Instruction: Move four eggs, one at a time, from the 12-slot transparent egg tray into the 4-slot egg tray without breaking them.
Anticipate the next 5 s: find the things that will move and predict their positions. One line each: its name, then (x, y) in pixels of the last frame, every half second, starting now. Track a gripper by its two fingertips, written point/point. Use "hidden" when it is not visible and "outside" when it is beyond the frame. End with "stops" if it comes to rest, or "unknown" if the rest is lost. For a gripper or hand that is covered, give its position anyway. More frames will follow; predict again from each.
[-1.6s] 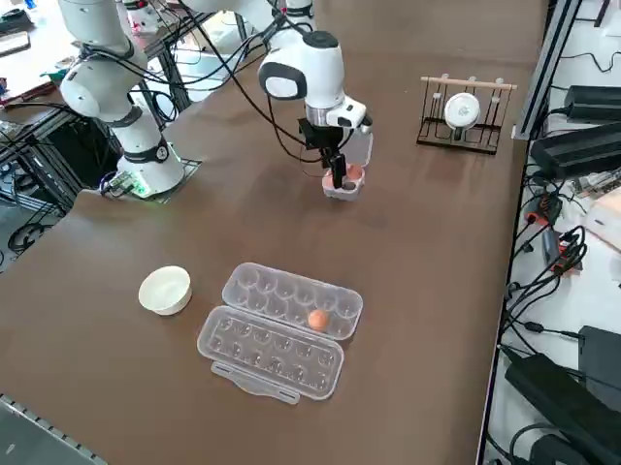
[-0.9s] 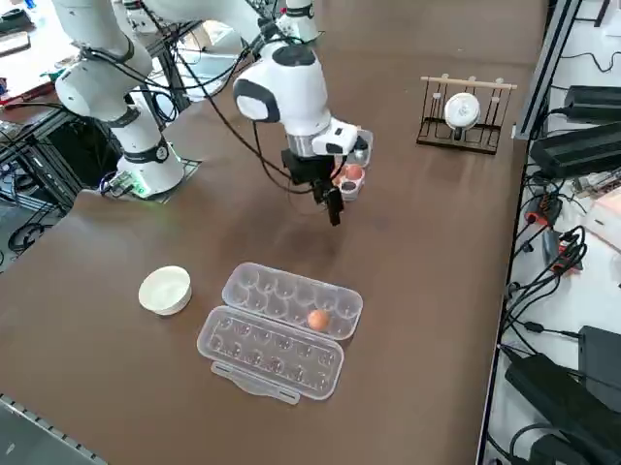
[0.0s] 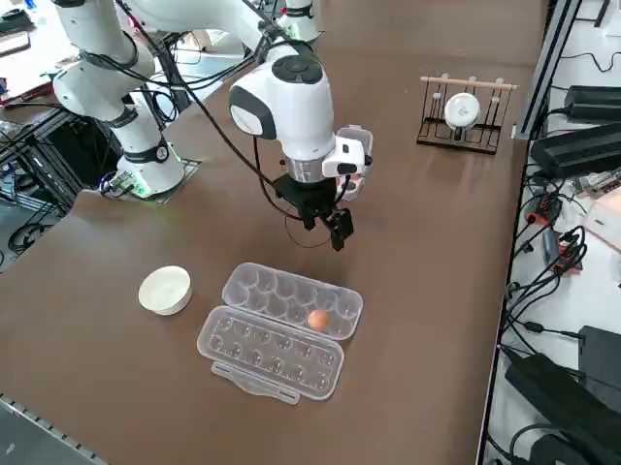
brown egg: (318, 320) (318, 320) (318, 320) (318, 320) (318, 320) (318, 320) (318, 320) (318, 320) (318, 320) (320, 313) (322, 307)
gripper: (338, 248)/(310, 227) (339, 250)/(309, 231) (340, 262)/(305, 246) (344, 286)/(307, 271) (341, 310)/(304, 294) (334, 318)/(297, 302) (332, 321)/(296, 306) (334, 323)/(299, 309) (335, 329)/(302, 316) (332, 326)/(305, 317) (329, 322)/(305, 313)

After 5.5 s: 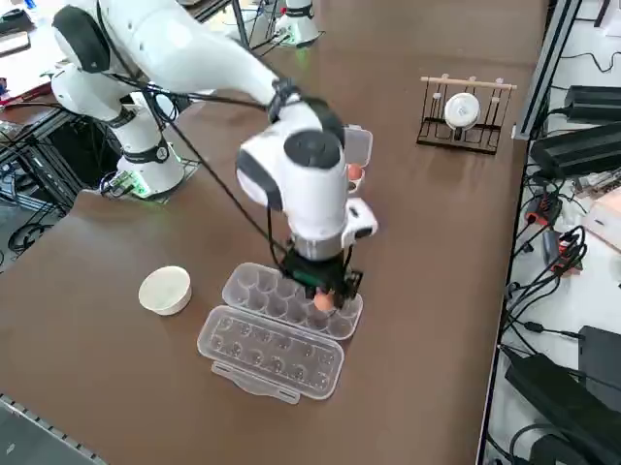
brown egg: (324, 300) (333, 251) (342, 202) (350, 153) (349, 160) (347, 168) (347, 174) (347, 178) stops
gripper: (337, 305)/(312, 296) (348, 234)/(326, 221) (356, 180)/(343, 167) (355, 161)/(348, 149) (350, 169)/(345, 155) (350, 177)/(346, 163) (349, 182)/(345, 168) (348, 183)/(344, 169) (349, 185)/(344, 165) (351, 185)/(346, 162) (362, 163)/(361, 139)

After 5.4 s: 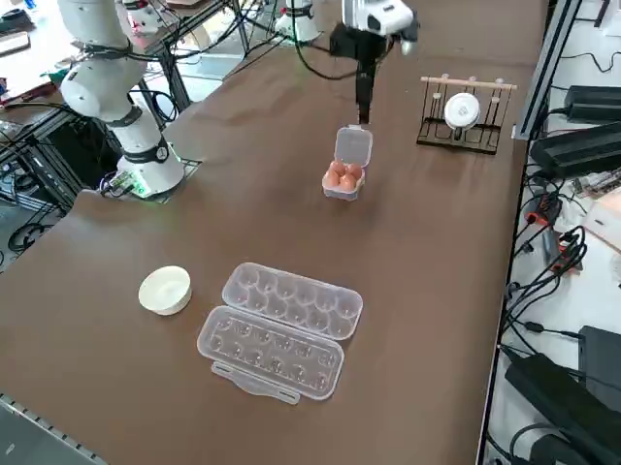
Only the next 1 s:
gripper: (364, 122)/(369, 100) (341, 82)/(352, 60) (314, 52)/(329, 29)

